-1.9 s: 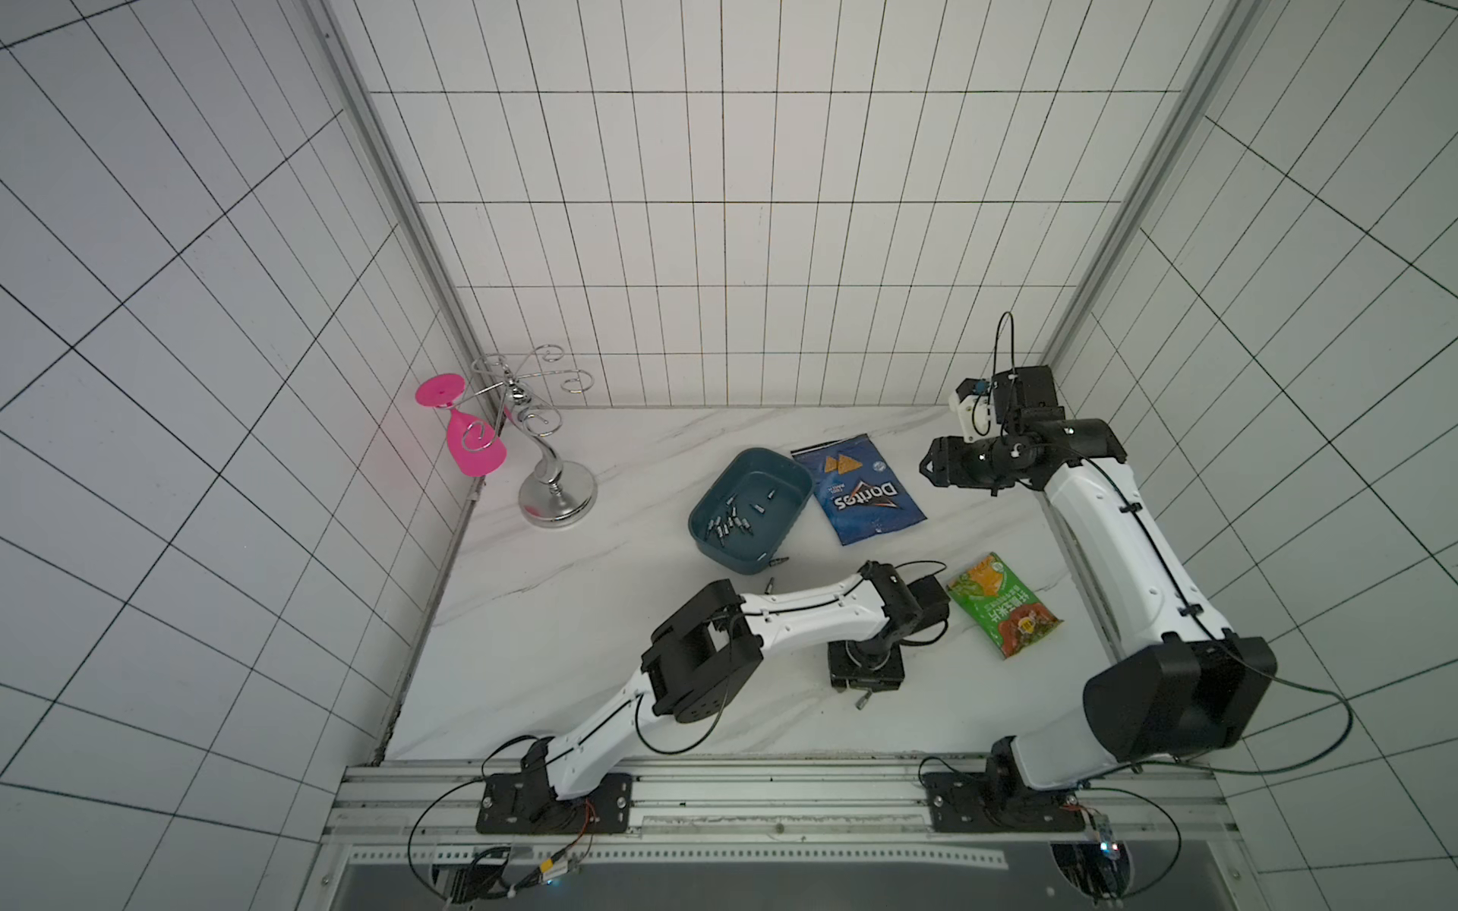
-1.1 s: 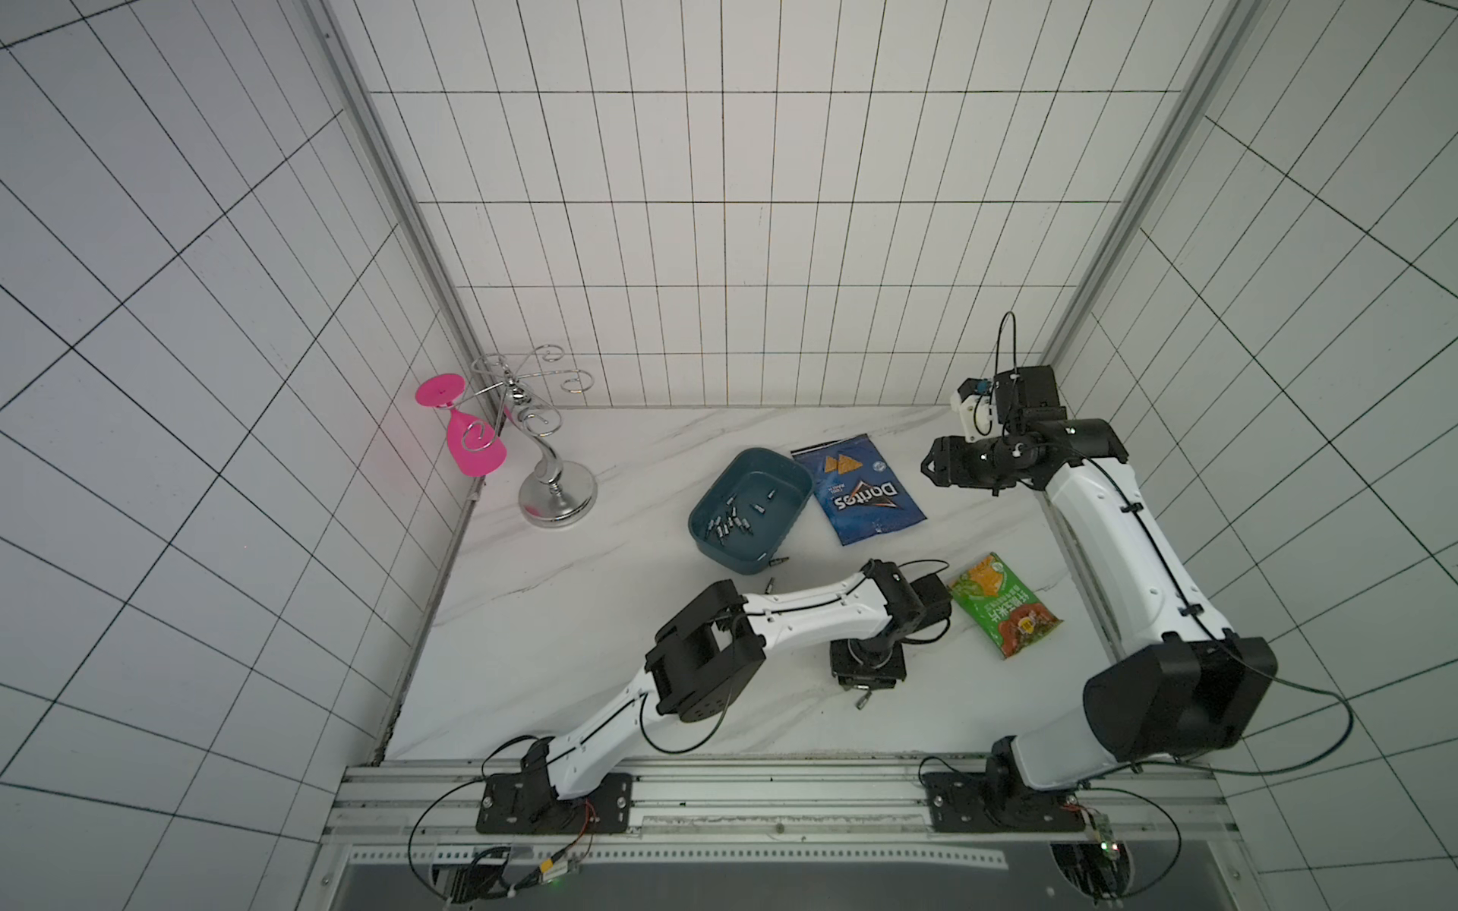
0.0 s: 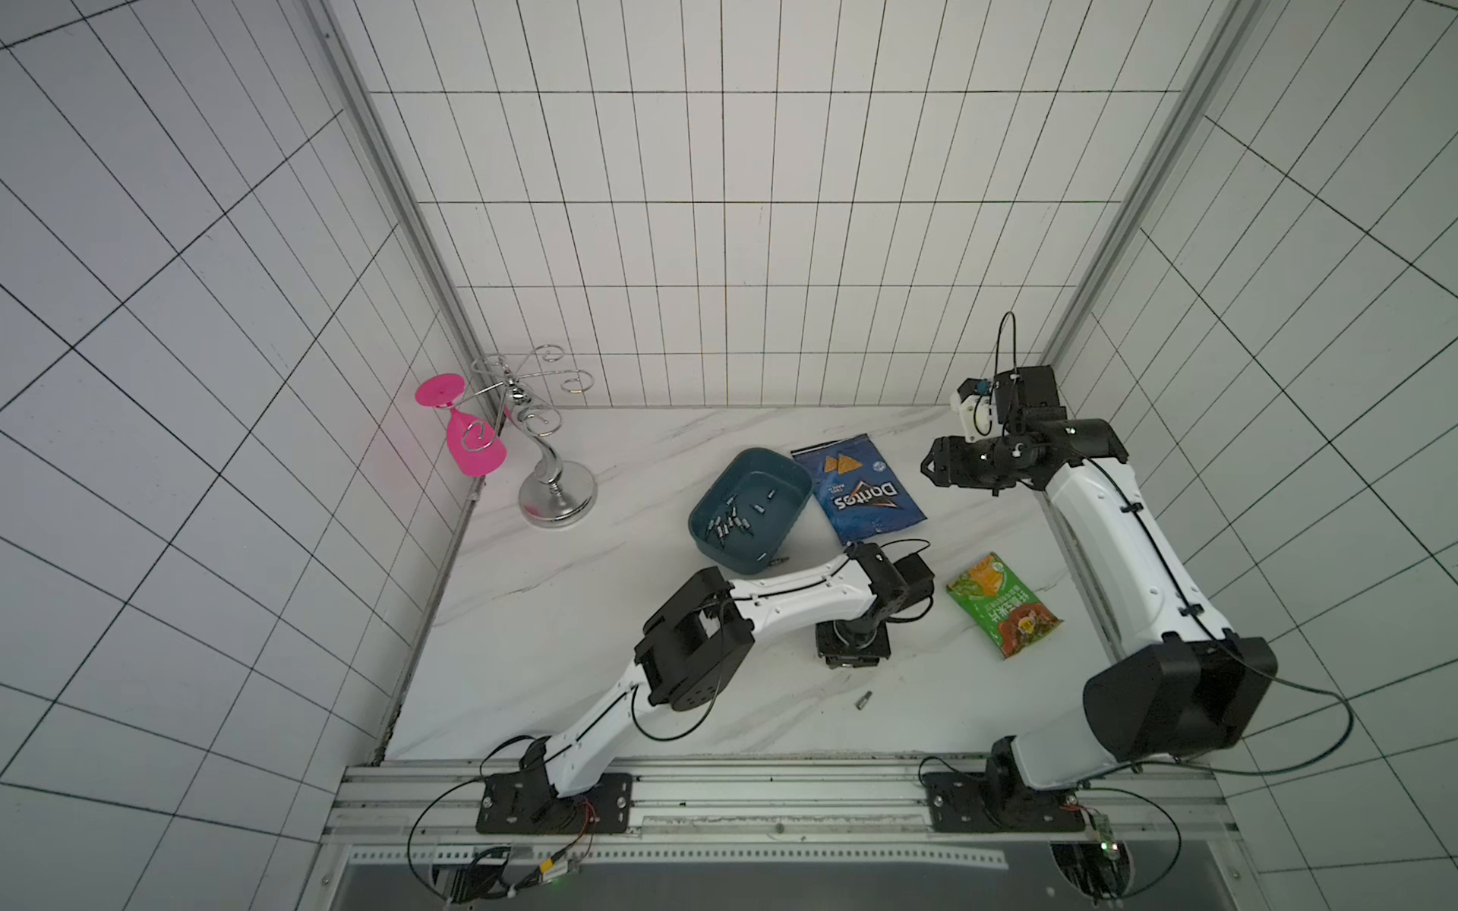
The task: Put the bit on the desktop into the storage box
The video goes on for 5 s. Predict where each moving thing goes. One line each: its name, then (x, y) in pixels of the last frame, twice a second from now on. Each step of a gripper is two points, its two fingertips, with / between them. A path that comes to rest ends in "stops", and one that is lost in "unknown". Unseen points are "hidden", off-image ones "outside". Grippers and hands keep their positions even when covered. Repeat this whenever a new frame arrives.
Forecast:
robot's left gripper: (836, 666)/(854, 666) (798, 594)/(817, 593) (737, 516)/(754, 514) (736, 519)/(752, 516) (745, 503)/(760, 499) (745, 507)/(759, 503) (741, 508)/(763, 502) (732, 504)/(763, 495) (714, 508)/(749, 498) (707, 520)/(743, 510) (698, 533)/(734, 524)
robot's right gripper: (924, 468)/(955, 469) (929, 473)/(961, 476) (917, 504)/(948, 507) (867, 570)/(897, 569) (865, 599)/(896, 597) (862, 606)/(893, 604) (858, 624)/(889, 621) (853, 672)/(885, 667) (847, 695)/(878, 689) (855, 705)/(881, 701) (861, 707)/(873, 704)

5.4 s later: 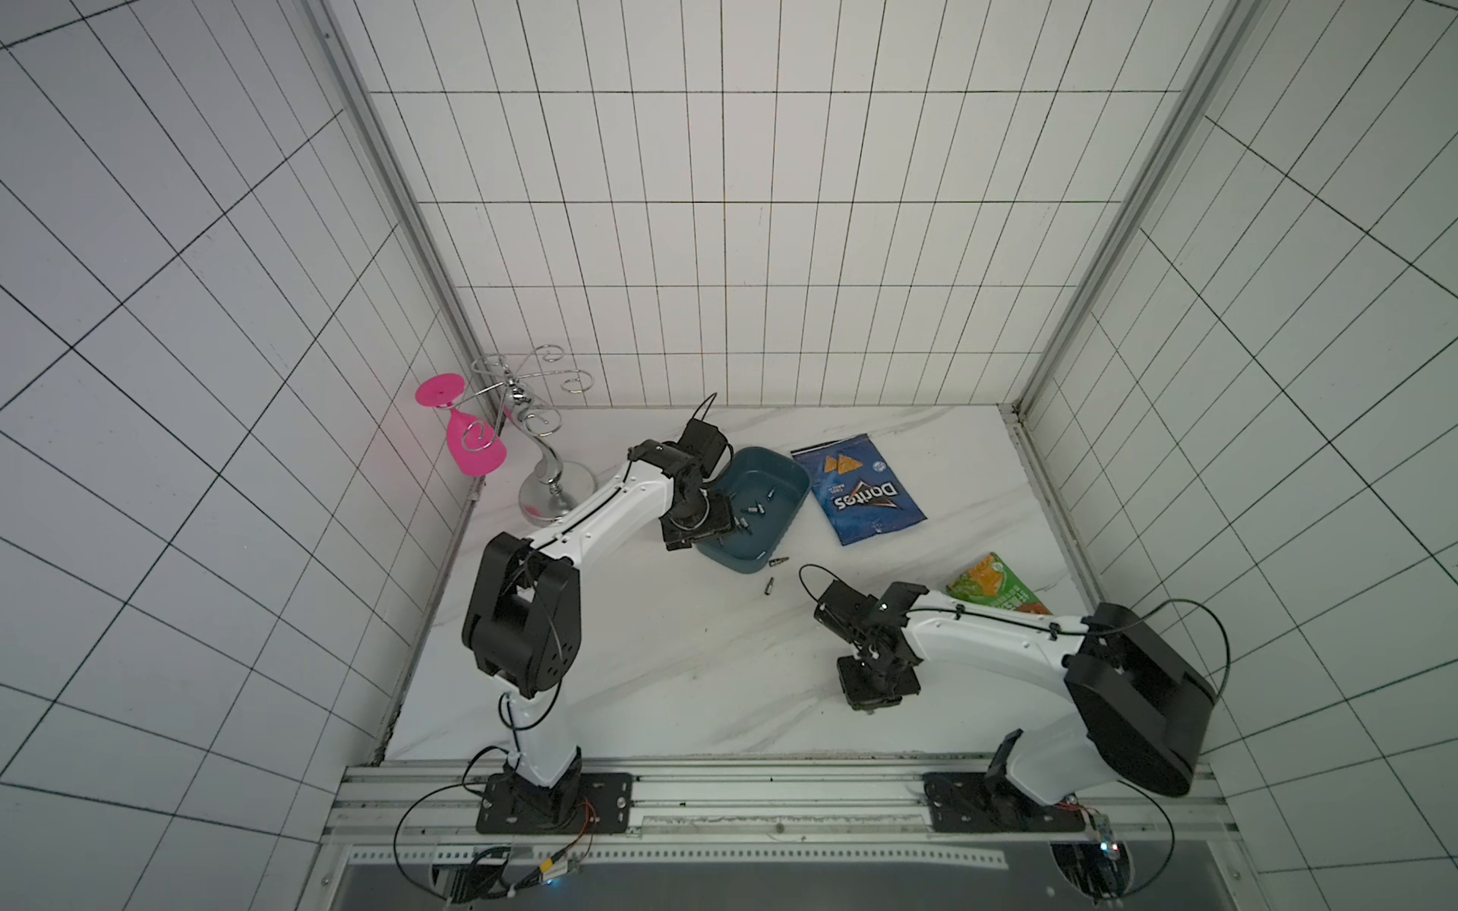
robot's left gripper: (692, 544)/(729, 534) (691, 572)/(730, 562) (687, 587)/(726, 576) (712, 592)/(752, 586) (729, 592)/(769, 588) (739, 591)/(777, 589) (739, 591)/(776, 593) (748, 585)/(779, 589) (760, 586)/(777, 590) (766, 589)/(777, 592) (770, 594)/(774, 595)
robot's right gripper: (864, 708)/(870, 707) (858, 650)/(863, 649) (799, 481)/(804, 481) (777, 490)/(781, 489) (757, 516)/(760, 515) (756, 523)/(760, 522) (756, 525)/(764, 521) (753, 503)/(773, 494) (762, 455)/(785, 446) (769, 461)/(792, 452) (774, 456)/(797, 448)

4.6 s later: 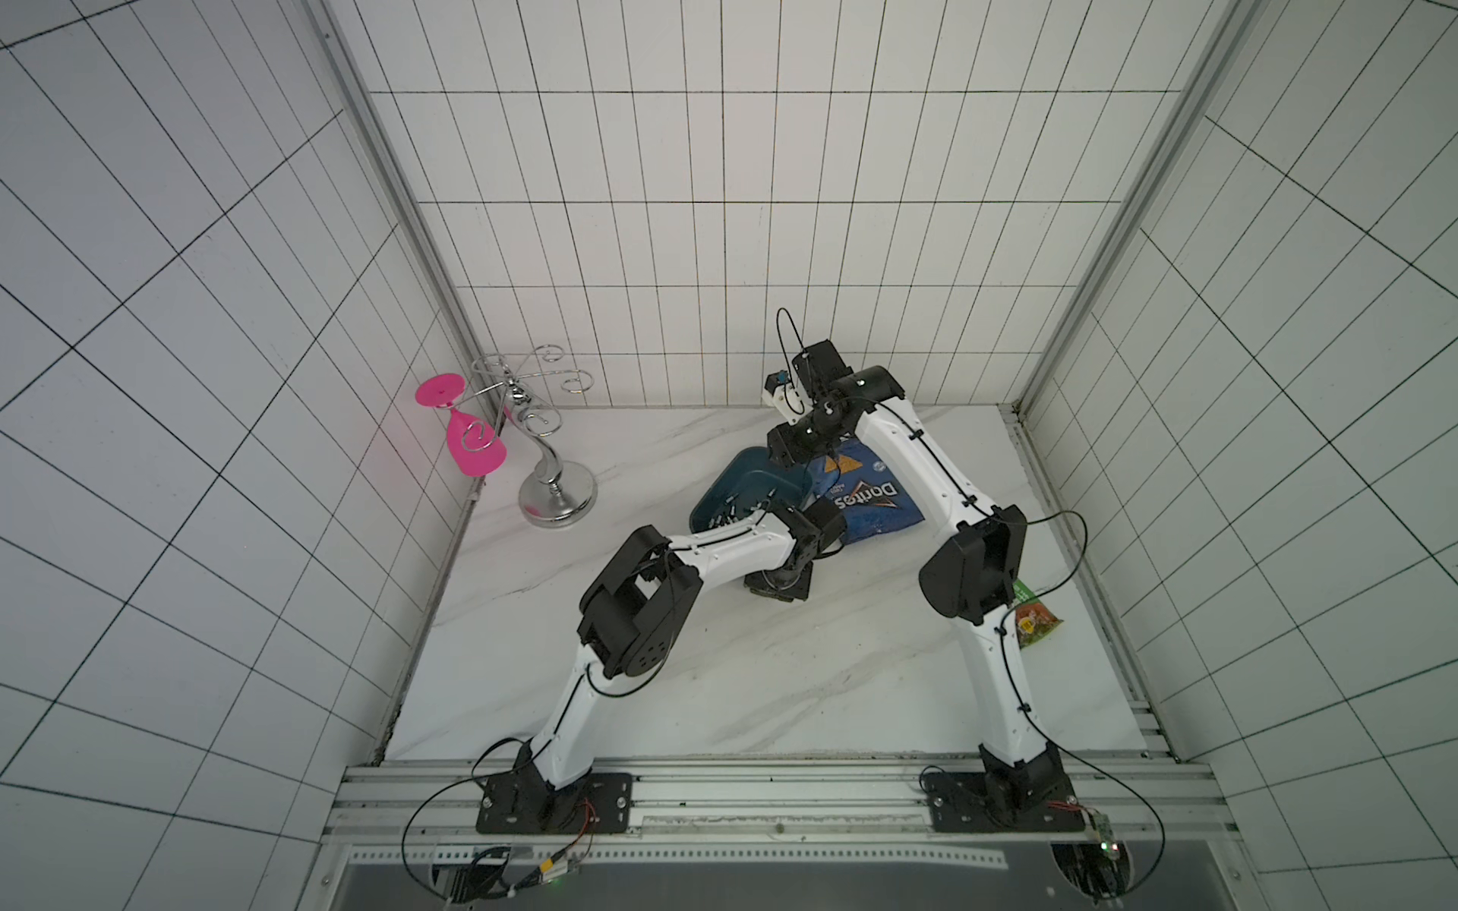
robot's left gripper: (767, 590)/(777, 592) (769, 596)/(773, 597) (764, 574)/(769, 575) (742, 513)/(746, 514) (741, 499)/(746, 499) (741, 498)/(745, 498) (744, 502)/(748, 502) (739, 509)/(750, 510) (710, 487)/(738, 486) (668, 488)/(699, 484) (649, 499)/(684, 492)
robot's right gripper: (769, 461)/(792, 452) (776, 457)/(799, 448) (808, 465)/(835, 458) (847, 494)/(875, 490) (835, 510)/(862, 509) (819, 513)/(844, 516) (814, 514)/(839, 517) (802, 512)/(826, 514) (785, 513)/(810, 514) (767, 508)/(791, 508) (783, 529)/(809, 526)

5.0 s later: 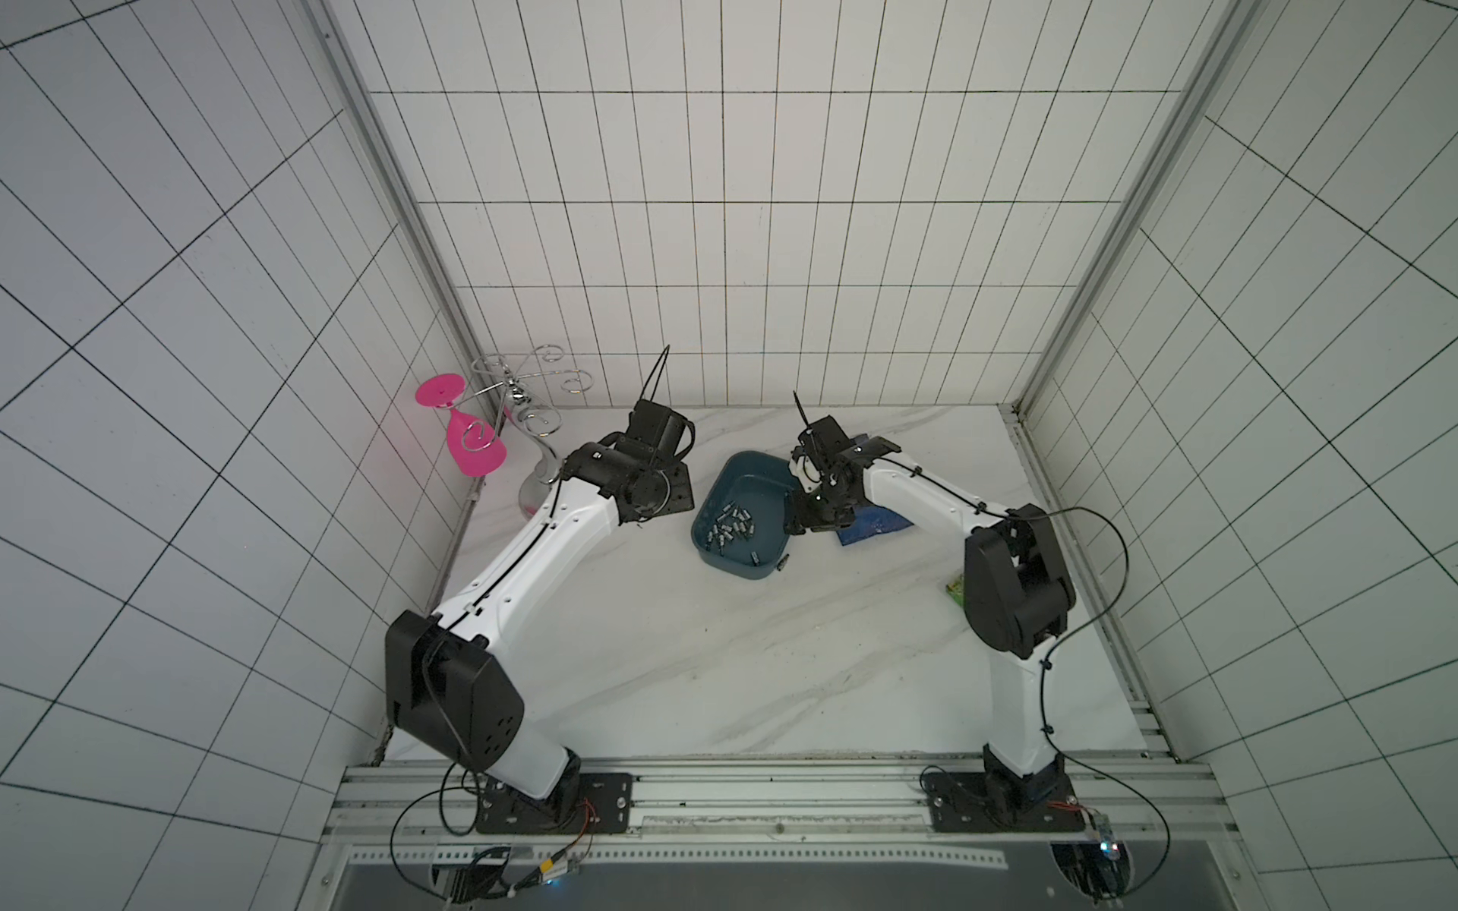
robot's left gripper: (648, 501)/(682, 493) (636, 522)/(672, 514) (633, 534)/(669, 526) (636, 543)/(673, 535) (638, 548)/(675, 540) (640, 550)/(678, 541) (640, 551)/(677, 543) stops
robot's right gripper: (785, 530)/(813, 527) (788, 527)/(817, 522) (812, 566)/(844, 556) (805, 561)/(832, 553) (802, 565)/(825, 559) (804, 574)/(825, 567) (800, 572)/(824, 564) (793, 576)/(820, 566) stops

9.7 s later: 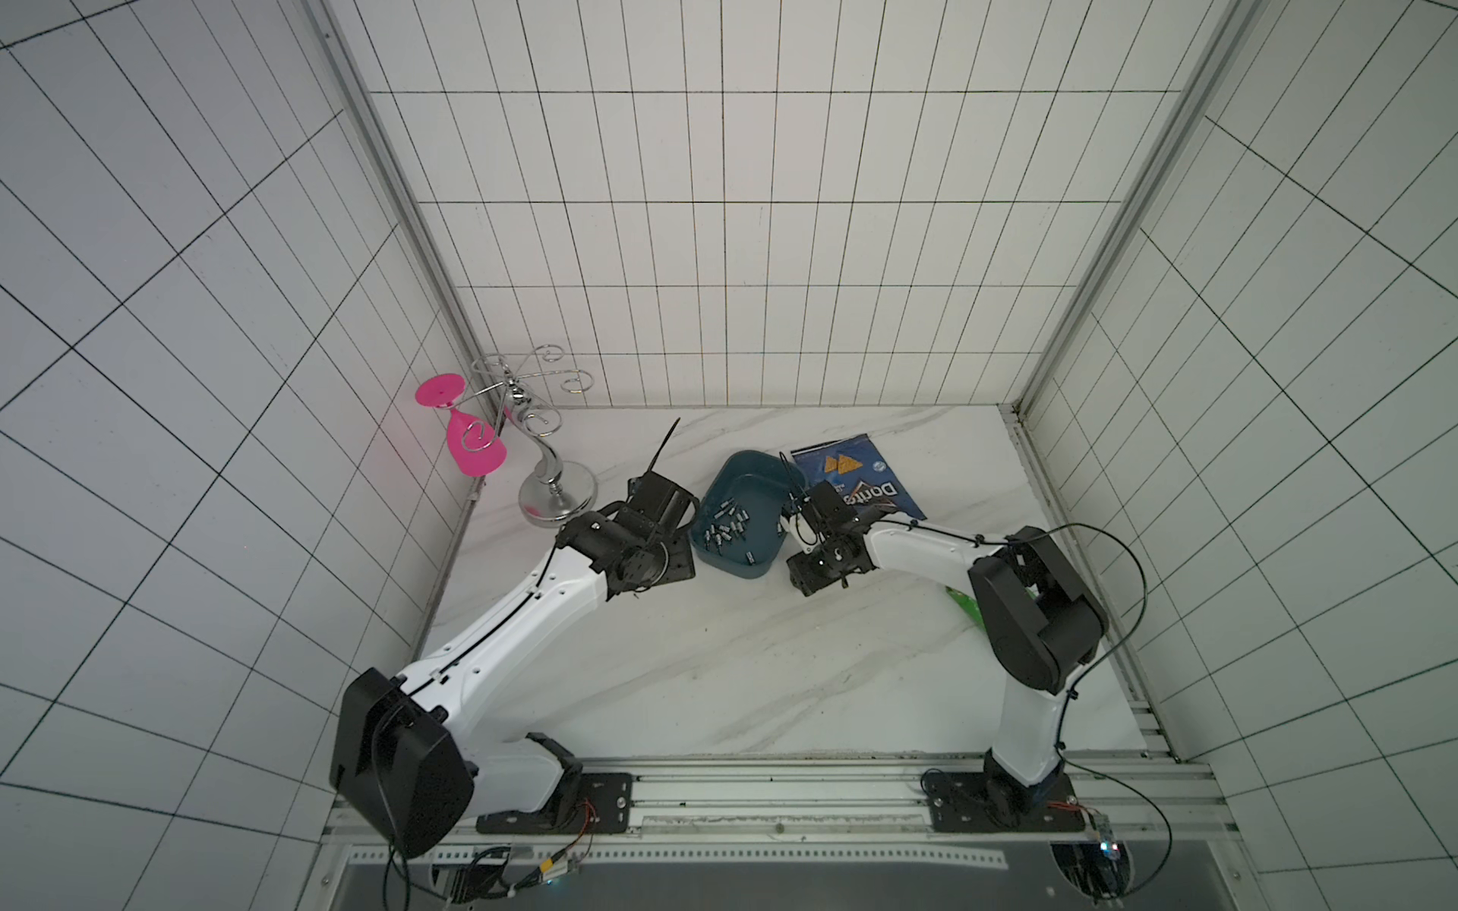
robot's right gripper: (793, 583)/(816, 571) (794, 582)/(817, 570) (804, 537)/(827, 527) (796, 562)/(824, 549) (788, 578)/(815, 564) stops

